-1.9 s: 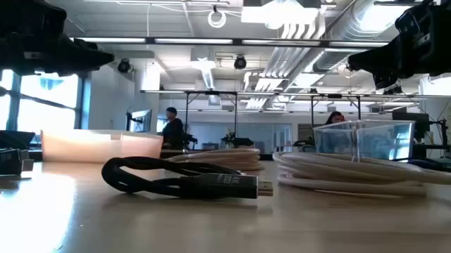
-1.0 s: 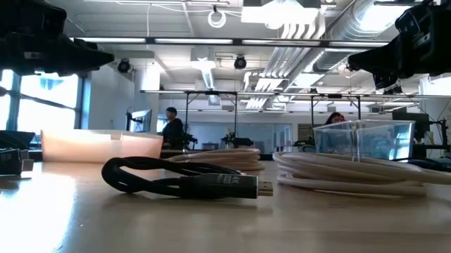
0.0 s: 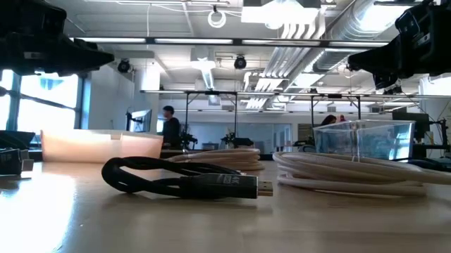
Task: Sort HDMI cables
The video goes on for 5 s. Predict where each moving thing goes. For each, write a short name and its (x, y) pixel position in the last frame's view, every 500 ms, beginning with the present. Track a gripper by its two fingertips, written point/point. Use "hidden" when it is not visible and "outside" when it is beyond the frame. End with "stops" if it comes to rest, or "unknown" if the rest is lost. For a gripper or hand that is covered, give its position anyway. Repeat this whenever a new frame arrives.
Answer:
robot's left gripper: (110, 60)/(110, 60) (110, 59)/(110, 59) (110, 60)/(110, 60) (110, 60)/(110, 60) (111, 61)/(111, 61) (111, 53)/(111, 53) (111, 56)/(111, 56) (113, 62)/(113, 62) (113, 66)/(113, 66) stops
robot's right gripper: (349, 60)/(349, 60) (349, 60)/(349, 60) (349, 60)/(349, 60) (349, 60)/(349, 60) (349, 60)/(349, 60) (349, 60)/(349, 60) (352, 49)/(352, 49) (334, 23)/(334, 23) (280, 39)/(279, 40) (327, 76)/(323, 81) (336, 110)/(329, 119)

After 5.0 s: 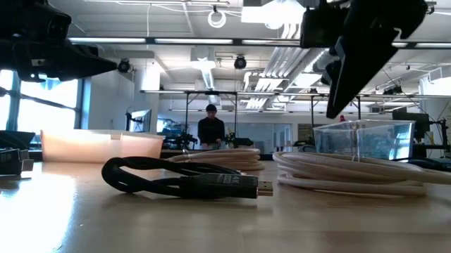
white coiled cable: (354, 174) (354, 174) (349, 171) (337, 167) (276, 78) (247, 49) (238, 28) (241, 21) (246, 17) (250, 14) (244, 16)
robot's left gripper: (113, 69)/(113, 69) (113, 69)/(113, 69) (113, 69)/(113, 69) (112, 67)/(112, 67) (111, 56)/(107, 56) (121, 36)/(109, 27) (149, 25)/(137, 13) outside (195, 9)/outside (195, 9)/outside (193, 11)/outside
robot's right gripper: (336, 110)/(329, 119) (349, 153)/(343, 160) (339, 194)/(334, 194) (306, 170)/(304, 170) (258, 71)/(257, 71) (246, 30)/(246, 27) outside outside outside outside outside

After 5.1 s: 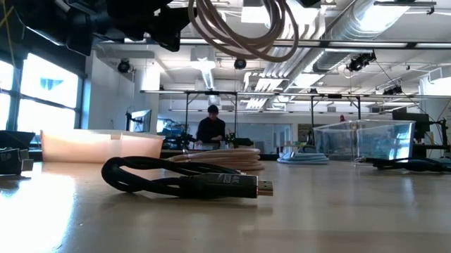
white coiled cable: (243, 17) (236, 22) (234, 26) (231, 31) (203, 51) (141, 60) (120, 76) (114, 104) (108, 131) (103, 153) (103, 153)
robot's left gripper: (195, 12)/outside (205, 7)/outside outside (203, 7)/(199, 4) (189, 52)/(188, 52) (132, 63)/(131, 64) (111, 80)/(110, 81) (105, 110)/(103, 110) (104, 122)/(99, 124) (105, 119)/(91, 123) (85, 85)/(68, 71)

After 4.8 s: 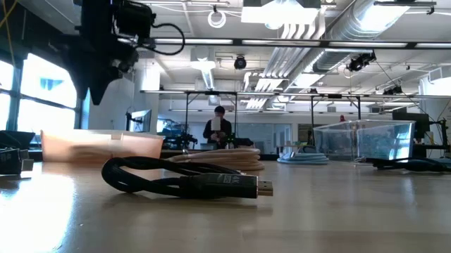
black coiled cable: (8, 157) (8, 157) (8, 157) (8, 157) (8, 157) (14, 155) (44, 96) (89, 1) (114, 2) (130, 3) (131, 3)
robot's left gripper: (96, 102)/(82, 97) (37, 72)/(7, 52) outside outside outside outside (26, 109)/(25, 109) outside outside stops

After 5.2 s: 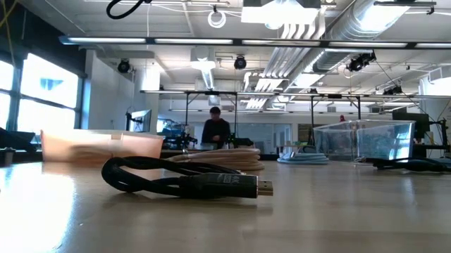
black coiled cable: (132, 3) (132, 3) (131, 3) (131, 3) (172, 13) (239, 31) (324, 56) (350, 91) (360, 129) (364, 136) (370, 152)
robot's right gripper: outside outside outside outside outside outside (343, 32)/(344, 32) (360, 68)/(361, 68) (362, 110)/(363, 110) (367, 118)/(371, 117) (355, 116)/(365, 113)

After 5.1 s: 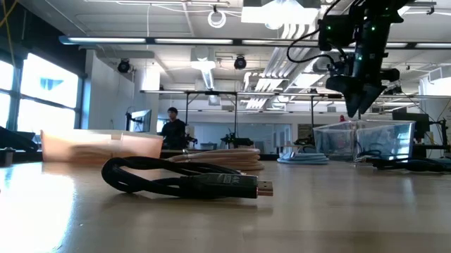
robot's left gripper: outside outside outside outside (147, 11)/(143, 12) (156, 25)/(153, 27) (161, 21)/(157, 23) (169, 24)/(162, 27) (172, 25)/(165, 29) (171, 26)/(164, 29) (175, 22)/(169, 26)
robot's right gripper: (350, 116)/(360, 113) (312, 103)/(319, 105) (363, 88)/(363, 101) (392, 77)/(387, 92) (396, 72)/(388, 86) (383, 64)/(378, 79) (377, 63)/(373, 78) (375, 63)/(372, 77) (375, 63)/(371, 77) (371, 63)/(368, 77) (371, 63)/(368, 77)

